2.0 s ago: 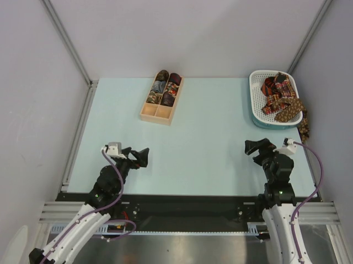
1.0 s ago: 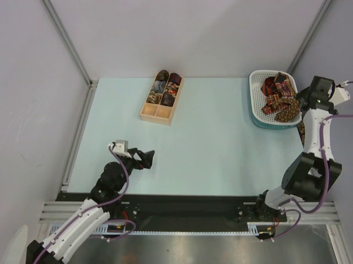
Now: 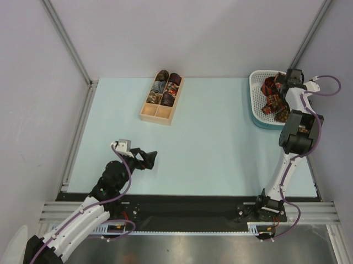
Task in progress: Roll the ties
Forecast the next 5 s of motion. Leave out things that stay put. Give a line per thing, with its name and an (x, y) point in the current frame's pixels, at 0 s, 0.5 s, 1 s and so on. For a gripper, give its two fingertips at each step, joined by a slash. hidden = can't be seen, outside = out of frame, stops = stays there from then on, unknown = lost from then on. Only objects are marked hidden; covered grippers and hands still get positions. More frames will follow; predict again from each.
brown floral tie: (293, 112) (293, 111) (293, 111) (296, 106) (292, 97) (283, 104) (271, 116) (267, 118) (267, 118) (271, 115) (262, 111)
red plaid tie: (279, 95) (279, 96) (279, 97) (277, 96) (272, 92) (262, 101) (233, 118) (230, 121) stops
robot's left gripper: (140, 148)/(156, 151) (140, 148)/(156, 151) (141, 149)/(157, 152) (143, 149)/(158, 153) (143, 149)/(159, 153) (146, 150)/(162, 155) stops
robot's right gripper: (286, 96)/(293, 111) (289, 98)/(296, 112) (297, 101)/(297, 101) (292, 90)/(292, 90) (282, 68)/(282, 68) (279, 73)/(279, 73) (225, 105)/(239, 110) (236, 103)/(252, 110) (238, 113)/(254, 121) (246, 118)/(248, 119) (248, 97)/(248, 97)

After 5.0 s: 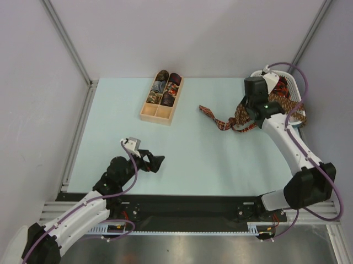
brown floral tie: (267, 109) (191, 126) (199, 126) (197, 125) (198, 122) (199, 121) (200, 120) (193, 124) (187, 128) stops
red plaid tie: (230, 122) (238, 119) (236, 122) (236, 122) (236, 122) (236, 122) (236, 122) (236, 121) (236, 120) (236, 120) (239, 116)
robot's left gripper: (149, 151)/(164, 156) (145, 148)/(160, 153) (140, 146)/(156, 150) (152, 153)/(167, 159) (172, 159)/(186, 157) (183, 158)/(193, 153) (192, 150)/(192, 150) (163, 157)/(163, 157) (157, 161)/(157, 161) stops
robot's right gripper: (250, 99)/(250, 99) (187, 97)/(187, 97) (194, 95)/(194, 95) (188, 113)/(188, 113) (192, 103)/(192, 103) (192, 102)/(192, 102) (194, 104)/(194, 104) (190, 96)/(200, 104) (221, 96)/(237, 101) (219, 126)/(237, 124) (232, 125)/(232, 125)

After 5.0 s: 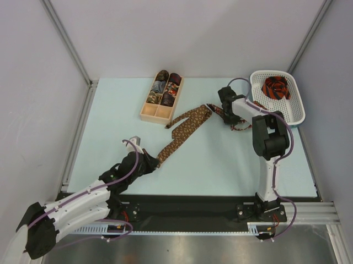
brown floral tie: (185, 128) (185, 128) (185, 129) (185, 131) (184, 134) (186, 134) (189, 132) (193, 130) stops
red plaid tie: (239, 115) (270, 97) (271, 102) stops
robot's left gripper: (158, 160)/(158, 160) (158, 159)/(158, 159) (157, 162)/(157, 162) (158, 168)/(158, 168) (159, 173)/(159, 173) (159, 174)/(159, 174) (159, 175)/(159, 175) stops
robot's right gripper: (233, 125)/(233, 125) (273, 87)/(273, 87) (250, 97)/(265, 103) (202, 114)/(213, 111) (174, 138)/(185, 132) (169, 137)/(179, 130) (185, 117)/(185, 117) (215, 83)/(228, 85) (205, 97)/(215, 96) (203, 103)/(212, 101) (211, 101)/(214, 101)

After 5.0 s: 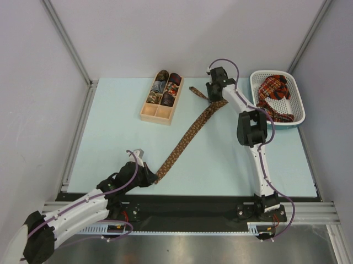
robot's left gripper: (156, 176)/(156, 176) (156, 176)/(156, 176) (155, 177)/(155, 177) (155, 177)/(155, 177) (152, 176)/(154, 176) (143, 172)/(155, 169) (133, 157)/(144, 149) (121, 143)/(128, 132) stops
robot's right gripper: (211, 101)/(214, 101) (226, 99)/(232, 100) (227, 93)/(227, 93) (231, 87)/(235, 90) (226, 92)/(232, 95) (199, 114)/(208, 113) (177, 162)/(184, 157) (151, 175)/(159, 168) (142, 181)/(149, 173) (149, 182)/(155, 175) (151, 179)/(151, 179)

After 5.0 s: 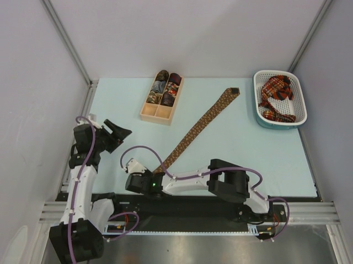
brown floral tie: (196, 130) (200, 126) stops
robot's left gripper: (122, 141)/(130, 131) (135, 146)/(145, 139) (140, 153)/(152, 147) (144, 153)/(156, 152) (153, 153)/(168, 157) (157, 154)/(173, 161) (162, 148)/(176, 160) (160, 157)/(173, 169) (164, 157)/(173, 166) (167, 163)/(172, 168) (165, 161)/(173, 168)
robot's right gripper: (151, 179)/(151, 179) (156, 171)/(156, 171) (158, 170)/(158, 170) (161, 162)/(161, 162) (167, 161)/(167, 161) (168, 160)/(168, 160) (169, 160)/(169, 160) stops

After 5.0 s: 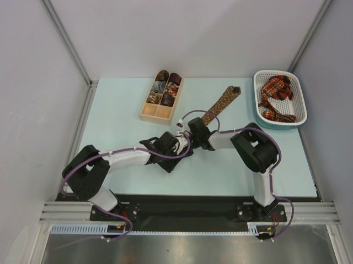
robot's left gripper: (165, 161)/(173, 169) (165, 158)/(175, 166) (168, 160)/(172, 164) (170, 162)/(173, 165) (167, 160)/(176, 168) (166, 156)/(176, 165) (169, 157)/(175, 162) (169, 158)/(175, 162) stops
robot's right gripper: (172, 159)/(172, 159) (172, 160)/(172, 160) (171, 159)/(173, 159) (172, 158)/(174, 158) (174, 158)/(174, 158) (174, 158)/(174, 158) (173, 158)/(174, 158) (172, 157)/(173, 157) (171, 156)/(174, 156) (175, 149)/(179, 149) (192, 132)/(198, 134)

